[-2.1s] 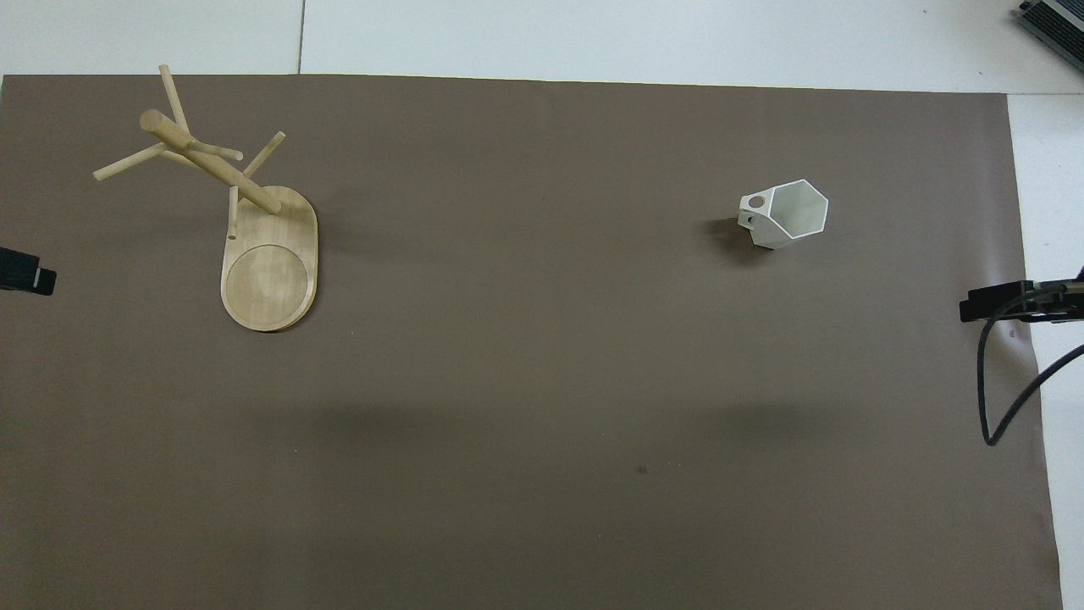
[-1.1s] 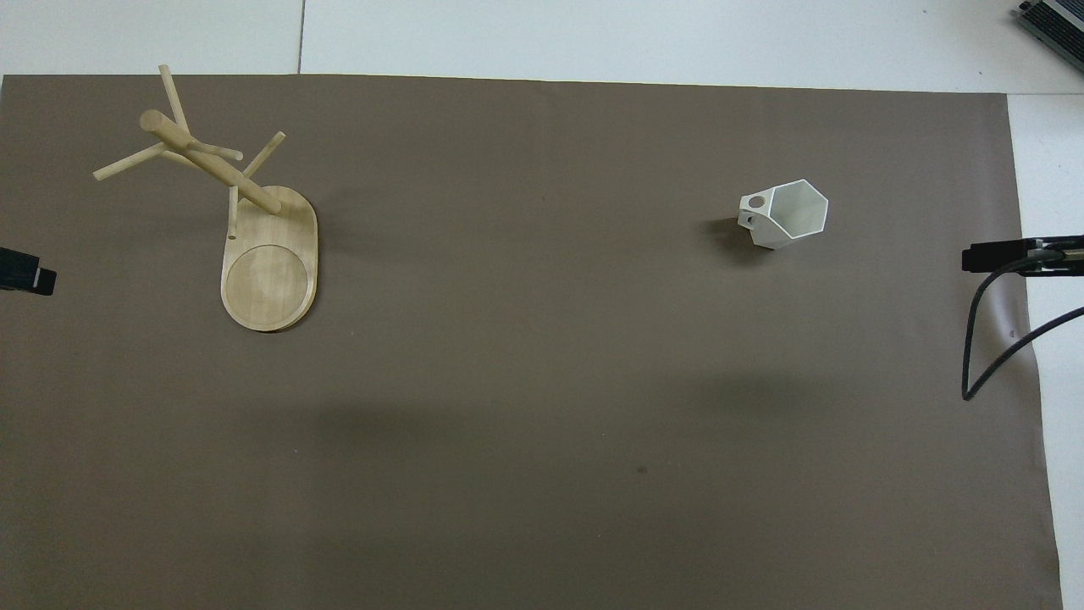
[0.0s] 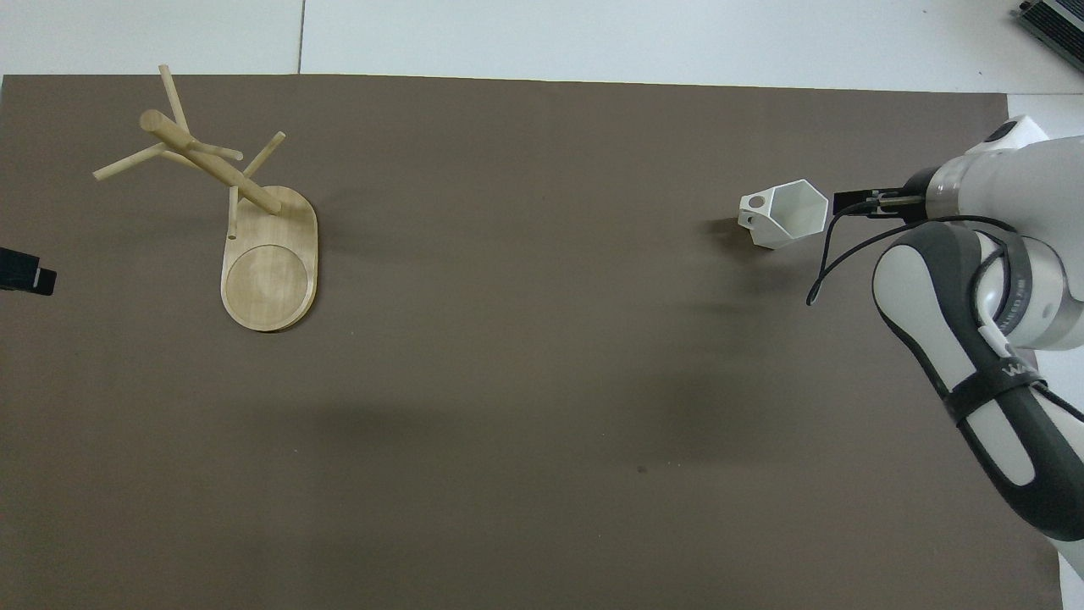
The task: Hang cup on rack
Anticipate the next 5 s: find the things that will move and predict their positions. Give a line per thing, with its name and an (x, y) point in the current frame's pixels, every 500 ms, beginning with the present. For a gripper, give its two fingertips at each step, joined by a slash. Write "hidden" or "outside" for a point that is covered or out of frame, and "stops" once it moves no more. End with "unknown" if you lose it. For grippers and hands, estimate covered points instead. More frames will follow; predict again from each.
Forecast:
white faceted cup: (784, 215) (784, 215) (784, 215) (787, 221) (793, 223) (796, 217) (818, 221) (874, 235) (916, 264) (867, 278) (741, 260)
robot's right gripper: (894, 207)/(830, 208) (876, 213)/(814, 214) (872, 216)/(813, 217) (854, 221)/(818, 221) (835, 220)/(830, 220) (834, 219)/(831, 219) (861, 212)/(858, 212) (925, 236)/(922, 236) (1028, 272)/(1025, 272) (908, 279)/(905, 279) (768, 253)/(765, 253)

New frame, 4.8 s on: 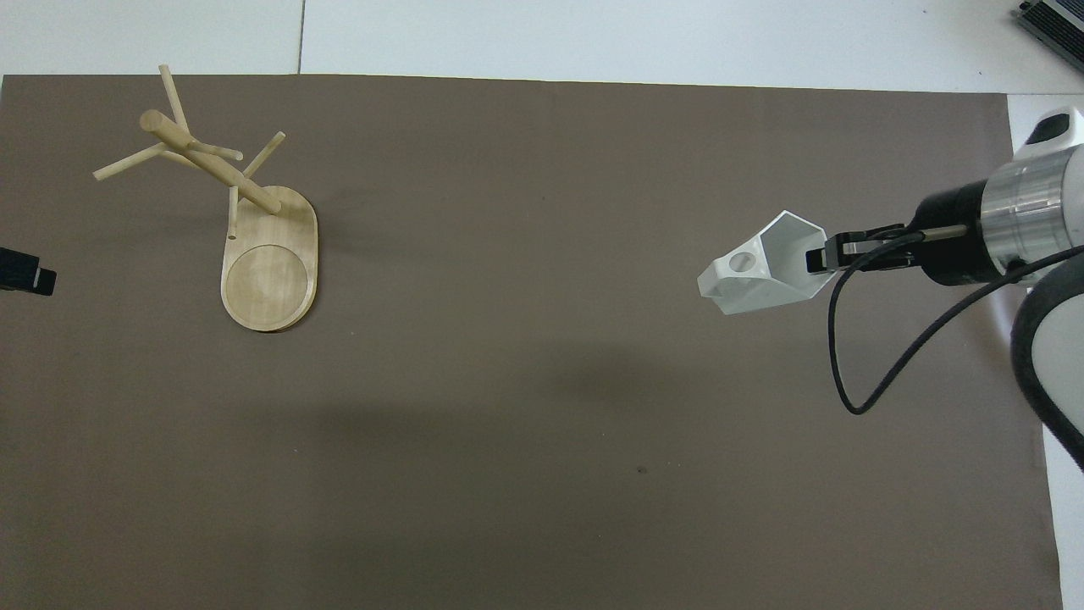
white faceted cup: (769, 266) (699, 250) (503, 231) (460, 236) (409, 249) (370, 255) (356, 246) (335, 252) (323, 250) stops
robot's left gripper: (67, 283)/outside (68, 284)/outside (95, 278)/outside (119, 267)/(24, 272) (138, 265)/(54, 239) (162, 290)/(114, 230) (199, 313)/(185, 234) (250, 309)/(242, 228) (305, 308)/(299, 226) (322, 310)/(316, 226) (316, 312)/(311, 228)
robot's right gripper: (822, 264)/(819, 264) (680, 241)/(677, 241) (555, 249)/(553, 248) (476, 265)/(474, 264) (439, 274)/(437, 273) (437, 274)/(434, 273) (420, 265)/(418, 263) (404, 266)/(402, 265) (389, 270)/(387, 269) stops

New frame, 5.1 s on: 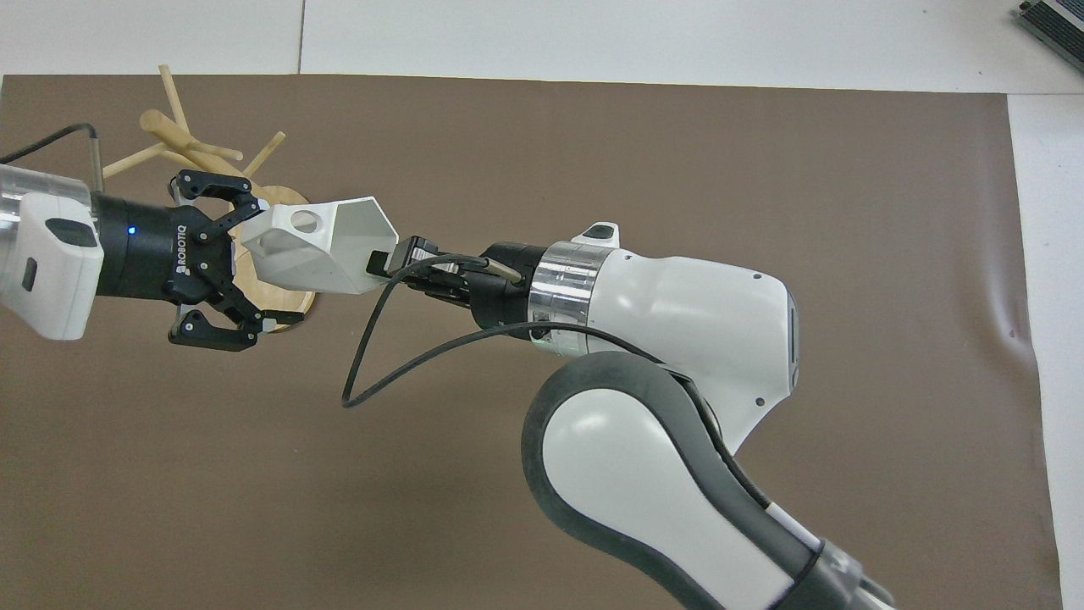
white faceted cup: (322, 247) (322, 248) (320, 250) (320, 250) (320, 248) (303, 216) (318, 209) (324, 213) (318, 215) (317, 205) (313, 185)
robot's left gripper: (313, 313)/(308, 229) (309, 310)/(302, 225) (317, 298)/(310, 227) (319, 296)/(312, 231) (324, 298)/(316, 233) (304, 269)/(286, 209) (331, 261)/(299, 212) (335, 261)/(299, 216) (336, 267)/(294, 228) (334, 252)/(290, 216) (333, 232)/(287, 200)
robot's right gripper: (388, 267)/(386, 266) (388, 267)/(386, 266) (387, 269)/(384, 268) (388, 268)/(386, 267) (410, 278)/(372, 257) (441, 272)/(389, 238) (514, 229)/(463, 209) (683, 229)/(629, 245) (851, 241)/(789, 270) (985, 272)/(912, 289) (1054, 279)/(969, 280)

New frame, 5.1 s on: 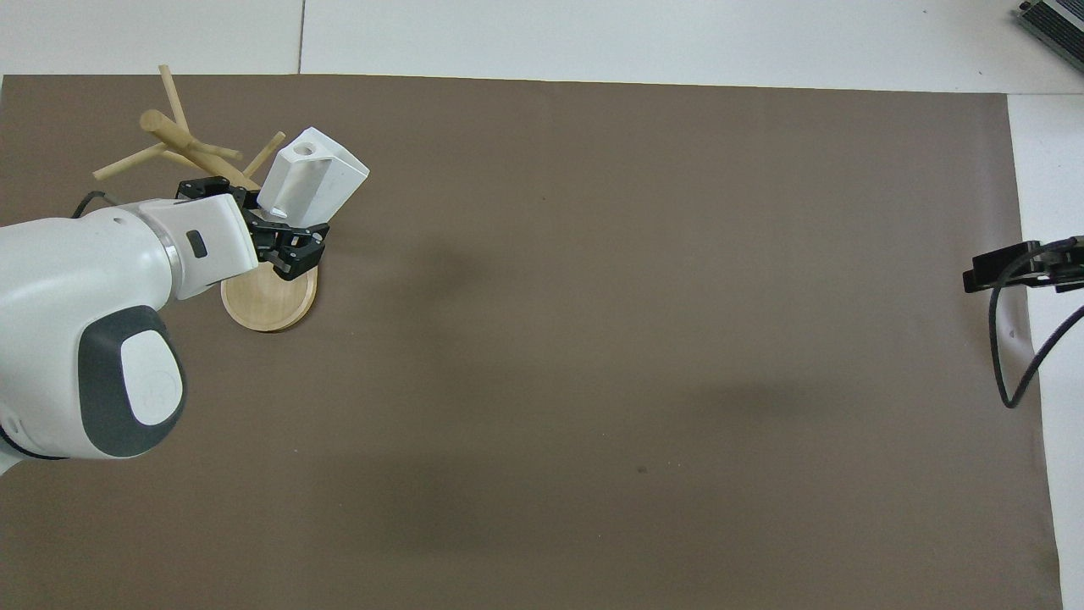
white faceted cup: (312, 180) (290, 175) (270, 171) (253, 168) (248, 168) stops
robot's left gripper: (333, 230)/(286, 200) (317, 224)/(268, 203) (310, 218)/(260, 206) (296, 213)/(247, 210) (295, 208)/(248, 211) (283, 201)/(236, 205) (287, 199)/(225, 204) (246, 200)/(174, 197) (190, 256)/(103, 240) (160, 266)/(68, 247) (163, 280)/(72, 261)

